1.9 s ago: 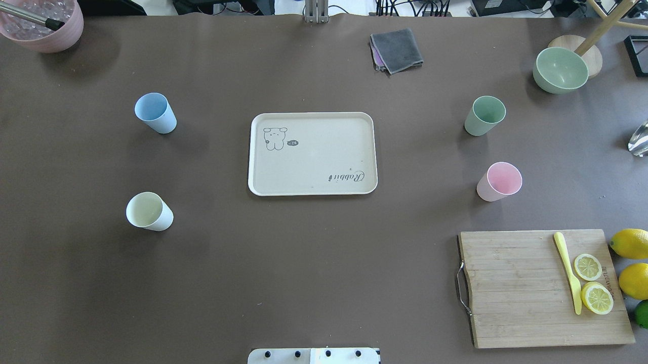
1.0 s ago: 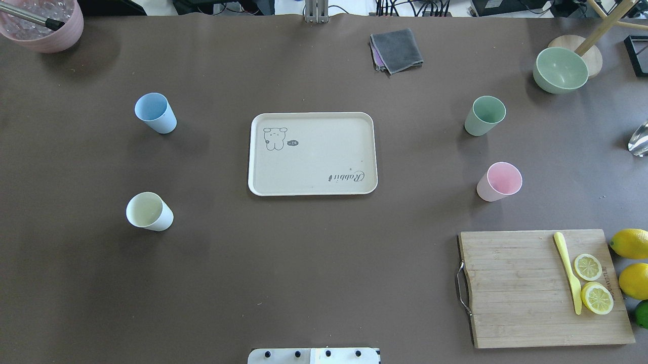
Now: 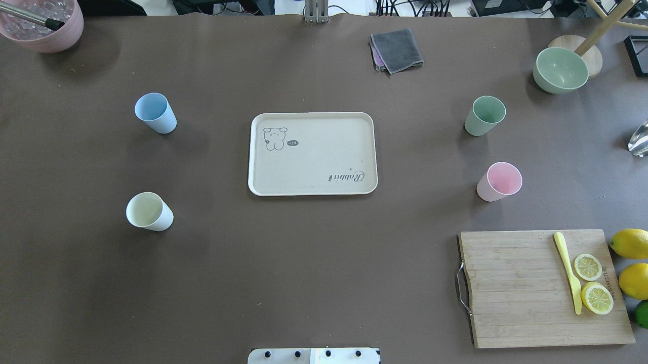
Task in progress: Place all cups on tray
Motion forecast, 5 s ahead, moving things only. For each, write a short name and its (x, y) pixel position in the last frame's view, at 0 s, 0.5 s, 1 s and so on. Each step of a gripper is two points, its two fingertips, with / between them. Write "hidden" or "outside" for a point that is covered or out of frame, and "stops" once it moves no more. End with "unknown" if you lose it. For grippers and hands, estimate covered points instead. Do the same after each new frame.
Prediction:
pink cup: (499, 181) (499, 181) (499, 181) (499, 181) (499, 181) (499, 181) (500, 181) (499, 179) (483, 155) (447, 123) (399, 128)
robot's left gripper: outside outside outside outside outside outside outside outside outside/(31, 156) (71, 177)/(105, 175) (109, 190)/(140, 191)
robot's right gripper: outside outside outside outside (579, 153)/(608, 152) (509, 168)/(539, 167) (503, 178)/(530, 177) (511, 181)/(513, 181) (496, 160)/(497, 160) (459, 124)/(461, 124) (411, 131)/(412, 131)

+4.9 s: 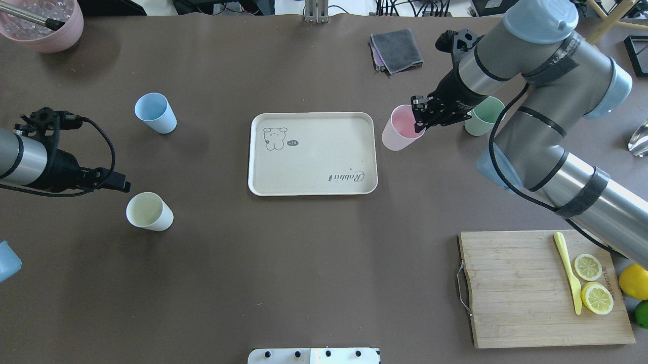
pink cup: (403, 127) (371, 136) (359, 147) (354, 152) stops
cream cup: (149, 211) (149, 211) (158, 210) (192, 190) (233, 164) (256, 152) (266, 146) stops
green cup: (485, 115) hidden hidden hidden hidden (485, 115) (485, 115) (485, 115) (479, 115) (435, 104) (396, 104)
robot's left gripper: (106, 188)/(137, 189) (125, 201)/(151, 203) (145, 209)/(155, 210) (185, 193)/(186, 193) (235, 153)/(236, 153) (253, 145)/(254, 145) (254, 139)/(275, 138) (247, 136)/(282, 132) (188, 98)/(222, 97) (117, 80)/(151, 84) (127, 101)/(160, 105)
robot's right gripper: (416, 129)/(417, 129) (383, 137)/(384, 137) (371, 147)/(372, 147) (363, 150)/(374, 151) (388, 108)/(421, 113) (454, 79)/(489, 83) (490, 88)/(524, 88) (490, 112)/(523, 111) (489, 117)/(501, 116) (456, 101)/(457, 101) (400, 110)/(401, 110)

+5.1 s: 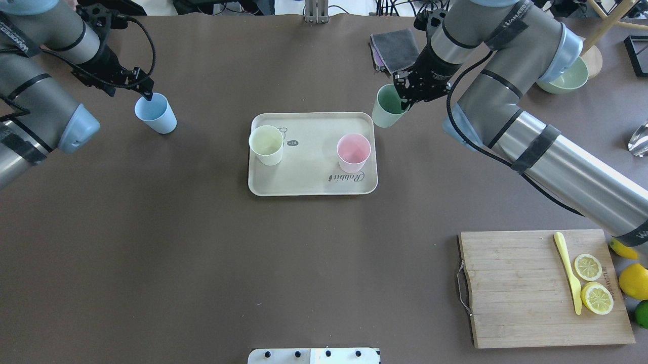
green cup: (391, 105) (365, 120) (361, 126) stops
blue cup: (155, 112) (155, 112) (183, 91) (234, 97) (271, 117) stops
robot's left gripper: (130, 105)/(161, 109) (144, 117)/(157, 119) (177, 91)/(178, 92) (243, 108)/(244, 108) (265, 116)/(266, 116) (235, 101)/(266, 98) (101, 84)/(140, 91) outside outside outside outside
robot's right gripper: (396, 112)/(397, 112) (378, 122)/(379, 122) (367, 119)/(385, 121) (423, 86)/(457, 92) (486, 87)/(519, 89) (504, 88)/(537, 91) (566, 87)/(600, 87) (631, 91)/outside outside outside outside

